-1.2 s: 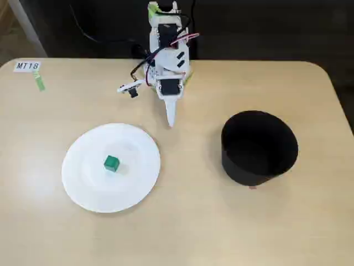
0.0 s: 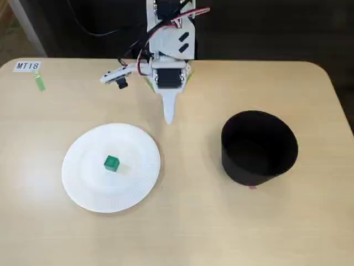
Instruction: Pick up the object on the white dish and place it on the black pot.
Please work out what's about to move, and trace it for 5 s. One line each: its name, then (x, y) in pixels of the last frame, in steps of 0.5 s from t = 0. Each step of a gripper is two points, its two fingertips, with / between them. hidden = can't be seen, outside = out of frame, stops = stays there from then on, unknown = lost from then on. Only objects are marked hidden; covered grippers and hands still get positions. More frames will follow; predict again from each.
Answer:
small green cube: (112, 163) (112, 163) (112, 163) (112, 163) (112, 163) (112, 163) (112, 163) (112, 163) (112, 163) (106, 170) (163, 159)
gripper: (170, 123)/(170, 123) (151, 126)/(150, 128) (126, 132)/(118, 143) (117, 138)/(111, 146) (118, 145)/(118, 145) (115, 156)/(115, 156) (117, 157)/(101, 157) (122, 151)/(108, 151) (119, 159)/(106, 158) (111, 164)/(103, 165) (119, 176)/(112, 181)

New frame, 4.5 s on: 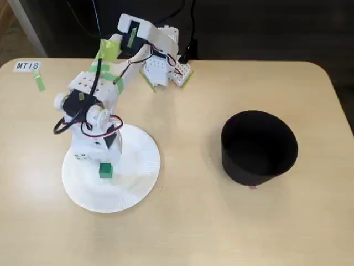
small green cube: (106, 170) (163, 159) (220, 148) (264, 140) (257, 146) (253, 156) (248, 165) stops
gripper: (111, 164)/(103, 165) (119, 176)/(112, 181) (242, 140)/(249, 144) (256, 137)/(263, 142) (252, 142)/(258, 148) (254, 138)/(265, 146) (197, 78)/(197, 78) (167, 24)/(167, 24) (175, 37)/(175, 37) (177, 106)/(177, 106) (175, 129)/(175, 129)

